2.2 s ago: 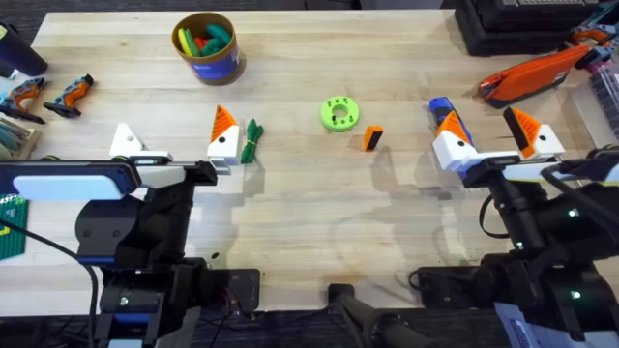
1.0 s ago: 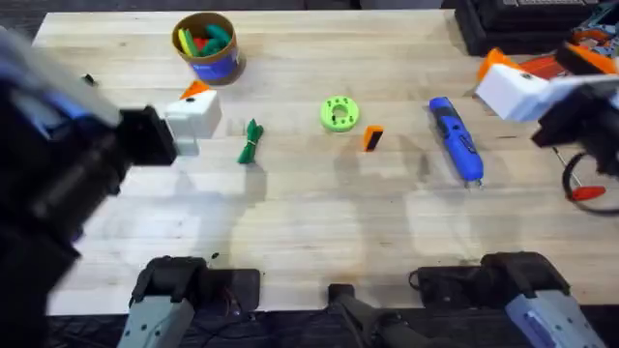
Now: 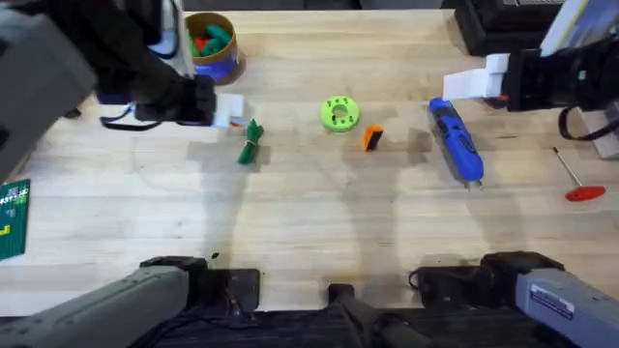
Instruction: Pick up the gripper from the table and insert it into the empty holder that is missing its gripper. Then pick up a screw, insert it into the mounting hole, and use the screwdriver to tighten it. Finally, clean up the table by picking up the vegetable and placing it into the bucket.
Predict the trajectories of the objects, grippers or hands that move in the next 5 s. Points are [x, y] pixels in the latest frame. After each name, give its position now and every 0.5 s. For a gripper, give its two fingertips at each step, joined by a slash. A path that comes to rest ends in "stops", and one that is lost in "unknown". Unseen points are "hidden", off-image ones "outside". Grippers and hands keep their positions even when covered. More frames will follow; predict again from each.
robot's left gripper: [187, 119]/[236, 119] [223, 129]/[266, 135] [236, 140]/[267, 147] [252, 143]/[252, 143] [239, 93]/[239, 93] [180, 42]/[211, 49] [157, 40]/[229, 57] [150, 8]/[226, 25] [143, 41]/[215, 52] [168, 70]/[232, 87] [195, 85]/[253, 105]

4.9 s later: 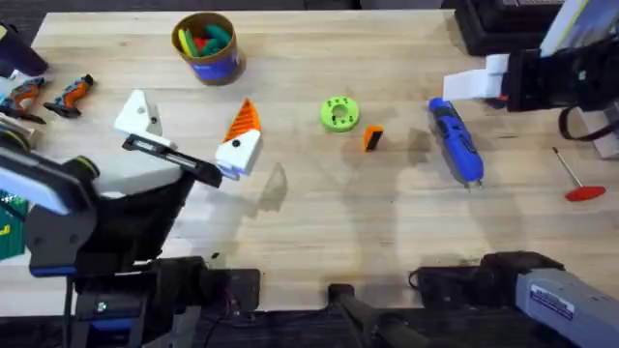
robot's left gripper: [188, 82]/[248, 101] [240, 108]/[286, 141] [274, 126]/[310, 178] [297, 165]/[318, 218] [299, 169]/[318, 224] stops
robot's right gripper: [448, 90]/[498, 86] [448, 90]/[498, 86] [448, 90]/[498, 86] [448, 90]/[498, 86] [448, 90]/[498, 86] [448, 90]/[498, 86] [448, 90]/[498, 86] [448, 90]/[498, 86] [448, 90]/[498, 86] [441, 94]/[491, 102] [386, 121]/[435, 114]

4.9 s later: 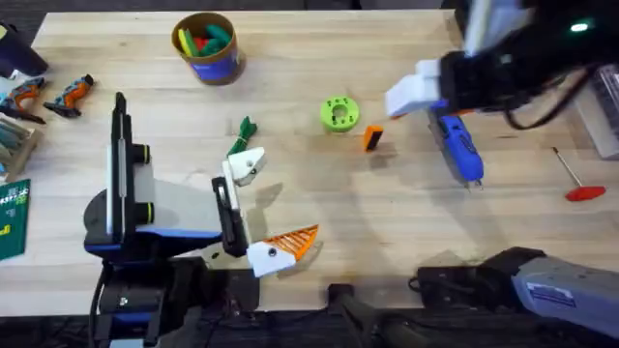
orange gripper finger with black pad: [372, 138] [372, 138] [372, 138] [372, 138] [372, 138] [372, 138] [372, 138] [377, 106] [350, 79] [331, 108] [318, 137]
robot's right gripper: [399, 113]/[450, 110] [362, 135]/[409, 127] [360, 131]/[407, 127] [356, 134]/[401, 133] [356, 134]/[396, 134] [362, 136]/[386, 136] [374, 135]/[374, 135] [384, 102]/[384, 102] [363, 70]/[363, 70] [338, 111]/[338, 111] [329, 140]/[329, 140]

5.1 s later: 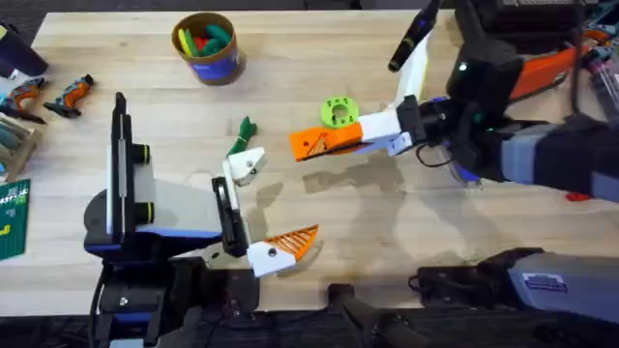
orange gripper finger with black pad: [315, 143] [307, 152] [299, 161] [294, 167] [290, 173] [288, 174] [288, 171] [285, 169] [279, 170] [274, 170] [268, 168]
robot's right gripper: [328, 143]/[328, 143] [323, 150]/[323, 150] [311, 159]/[311, 159] [307, 173]/[307, 173] [302, 181]/[302, 181] [300, 172]/[300, 172] [299, 171]/[299, 171] [295, 171]/[295, 171] [289, 170]/[289, 170] [285, 170]/[285, 170] [278, 168]/[278, 168]

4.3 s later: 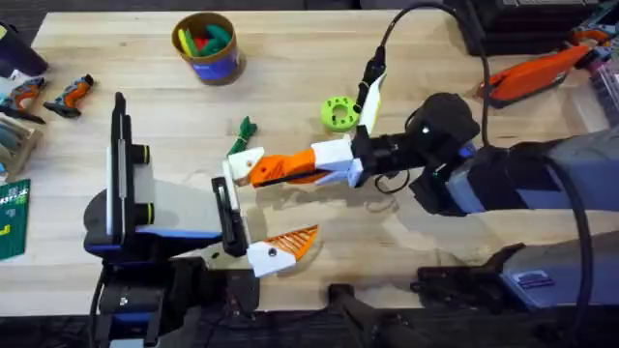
orange gripper finger with black pad: [276, 170] [270, 169] [265, 168] stops
robot's right gripper: [286, 170]/[286, 170] [283, 171]/[283, 171] [273, 166]/[273, 166] [271, 165]/[271, 165] [272, 162]/[272, 162] [273, 161]/[273, 161] [272, 162]/[272, 162] [268, 147]/[274, 165] [304, 114]/[312, 138] [345, 82]/[363, 101] [363, 65]/[395, 66]

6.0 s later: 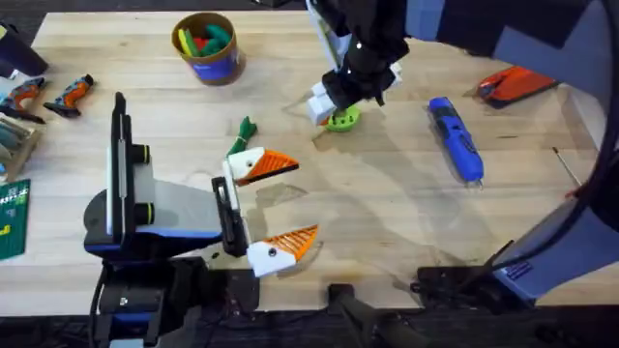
small black screw: [334, 118] [334, 118] [334, 118] [334, 118] [334, 119] [334, 120] [335, 120] [339, 71] [335, 75] [316, 87] [292, 102]
robot's right gripper: [328, 117]/[364, 98] [323, 120]/[352, 105] [325, 120]/[343, 111] [328, 119]/[340, 113] [332, 119]/[337, 117] [333, 117]/[333, 117] [335, 117]/[335, 117] [339, 64]/[339, 64] [354, 45]/[354, 45] [323, 81]/[323, 81] [278, 97]/[278, 97]

